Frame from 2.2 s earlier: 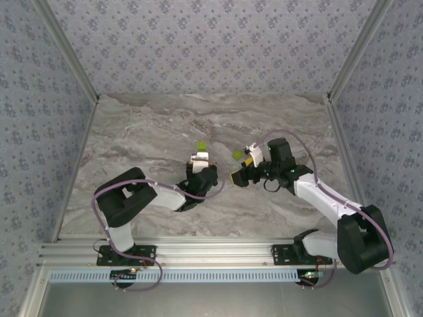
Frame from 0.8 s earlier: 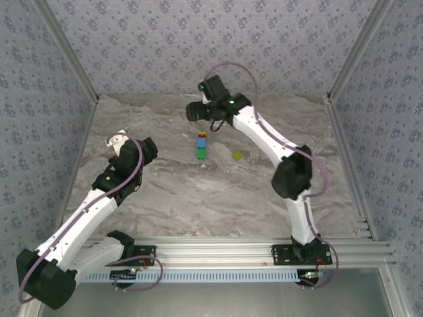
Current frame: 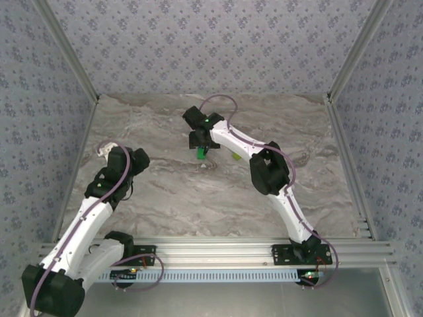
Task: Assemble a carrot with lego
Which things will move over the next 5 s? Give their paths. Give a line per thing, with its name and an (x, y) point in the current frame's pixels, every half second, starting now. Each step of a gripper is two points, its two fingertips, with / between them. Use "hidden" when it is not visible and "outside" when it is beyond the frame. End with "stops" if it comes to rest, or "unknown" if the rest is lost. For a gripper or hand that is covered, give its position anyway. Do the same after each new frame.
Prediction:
multicolored lego stack: (202, 145) (202, 145) (202, 145) (204, 149) (201, 159) (202, 161) (204, 163) (206, 163) (207, 163) stops
robot's left gripper: (118, 168)/(139, 154) (119, 169)/(139, 156) (119, 169)/(140, 156) (122, 168)/(143, 156) (128, 166)/(148, 154) (166, 160)/(178, 159) (187, 166)/(196, 175) (192, 165)/(200, 177) (196, 164)/(204, 176) (208, 159)/(214, 170) (206, 161)/(213, 173)
robot's right gripper: (196, 144)/(212, 144) (196, 141)/(206, 141) (198, 143)/(205, 142) (201, 147)/(208, 145) (201, 161)/(204, 157) (201, 162)/(202, 158) (207, 163)/(207, 159) (211, 164)/(207, 159) (215, 166)/(211, 163) stops

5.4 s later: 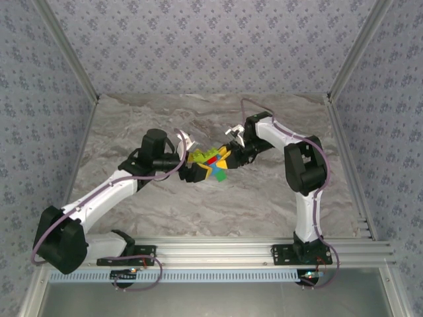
multicolored lego stack: (210, 163) (209, 164) (209, 164) (209, 162) (208, 161) (208, 172) (208, 172) (208, 172) (207, 182) (211, 182) (214, 182)
robot's left gripper: (204, 157)/(211, 170) (204, 156)/(211, 169) (206, 160)/(211, 168) (207, 161)/(210, 166) (206, 160)/(209, 165) (205, 171)/(208, 175) (204, 170)/(208, 175) (204, 170)/(207, 175) (203, 179)/(207, 185) (207, 180)/(209, 187) (213, 178)/(215, 186)
robot's right gripper: (216, 164)/(213, 161) (214, 167)/(211, 163) (213, 167)/(210, 163) (213, 166)/(209, 162) (228, 155)/(221, 145) (241, 146)/(249, 143) (240, 140)/(262, 136) (236, 161)/(252, 155) (233, 156)/(249, 150) (235, 153)/(251, 147) (236, 153)/(252, 147)

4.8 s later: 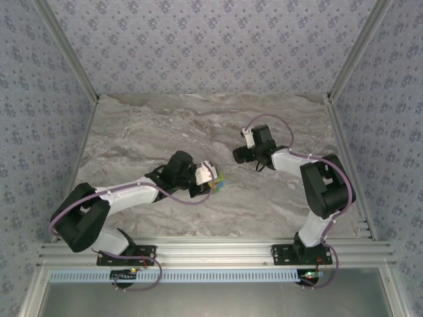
small lime green lego brick: hidden hidden hidden hidden hidden hidden hidden hidden (228, 143) (223, 167) (219, 183)
robot's left gripper: (212, 178)/(214, 185) (214, 180)/(216, 187) (215, 179)/(217, 187) (215, 178)/(218, 189) (214, 176)/(217, 188) (212, 173)/(217, 189) (209, 166)/(216, 188) (203, 161)/(211, 185) (205, 160)/(212, 183) (206, 172)/(211, 191) (205, 168)/(211, 189)
robot's right gripper: (237, 153)/(253, 147) (236, 153)/(252, 148) (235, 154)/(250, 148) (234, 157)/(249, 150) (231, 157)/(246, 151) (231, 158)/(241, 152) (232, 158)/(238, 155) (234, 152)/(240, 149) (226, 142)/(230, 139) (220, 169)/(221, 168) (219, 188)/(220, 188)

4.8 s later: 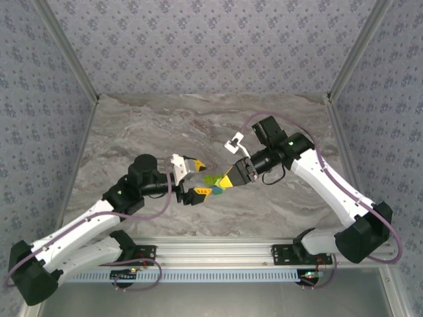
small lime green lego brick: (221, 182) (215, 183) (213, 180) (213, 180) (213, 180) (213, 180) (213, 177) (211, 174) (210, 171) stops
robot's left gripper: (205, 169)/(211, 190) (208, 166)/(213, 187) (214, 169)/(217, 190) (217, 175)/(219, 190) (217, 176)/(219, 192) (218, 178)/(219, 188) (216, 176)/(217, 184) (212, 168)/(215, 176) stops
robot's right gripper: (221, 185)/(221, 184) (215, 185)/(216, 186) (213, 182)/(214, 182) (213, 182)/(214, 183) (214, 182)/(214, 183) (215, 183)/(215, 184) (215, 179)/(215, 180) (211, 180)/(212, 181) (208, 171)/(209, 173) (210, 166)/(211, 168) (209, 166)/(211, 168)

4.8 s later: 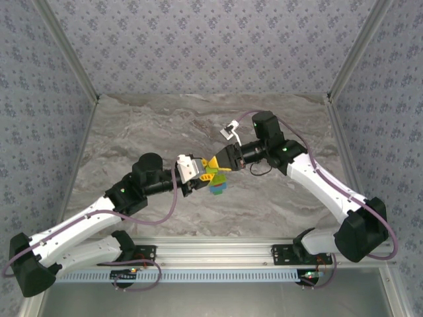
small lime green lego brick: (210, 169) (209, 169) (209, 171) (209, 173) (209, 176) (217, 167) (230, 157) (233, 157) (233, 157) (237, 155) (237, 155)
robot's left gripper: (211, 166)/(214, 174) (211, 166)/(214, 174) (211, 169)/(213, 176) (211, 170)/(213, 178) (209, 167)/(214, 181) (204, 162)/(213, 185) (194, 172)/(207, 193) (203, 175)/(214, 194) (213, 172)/(222, 189) (214, 173)/(223, 190) (216, 176)/(222, 188)
robot's right gripper: (209, 165)/(211, 167) (208, 168)/(210, 170) (208, 171)/(210, 173) (208, 174)/(210, 175) (208, 177)/(209, 177) (216, 166)/(218, 166) (230, 156)/(234, 154) (232, 156)/(237, 153) (232, 156)/(237, 154) (236, 155)/(241, 152) (236, 155)/(241, 152)

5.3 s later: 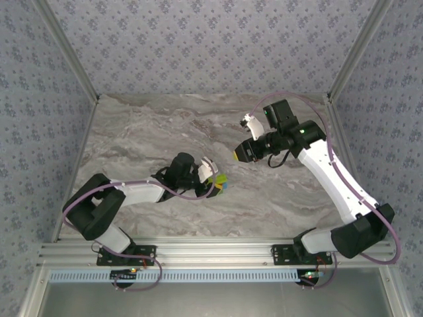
multicolored lego stack: (217, 183) (217, 183) (214, 187) (209, 189) (208, 192) stops
small lime green lego brick: (237, 155) (240, 156) (229, 146) (221, 162) (219, 168) (218, 168) (218, 168) (218, 172) (218, 177) (216, 178) (215, 179)
robot's left gripper: (217, 177)/(221, 187) (217, 178)/(220, 185) (215, 182)/(217, 190) (207, 185)/(209, 190) (209, 188)/(211, 192) stops
robot's right gripper: (236, 155)/(241, 152) (238, 155)/(244, 152) (226, 146)/(229, 140) (218, 164)/(220, 158) (214, 168)/(216, 163) (216, 172)/(217, 167) (216, 168)/(217, 163) (216, 171)/(216, 167) (216, 177)/(216, 173) stops

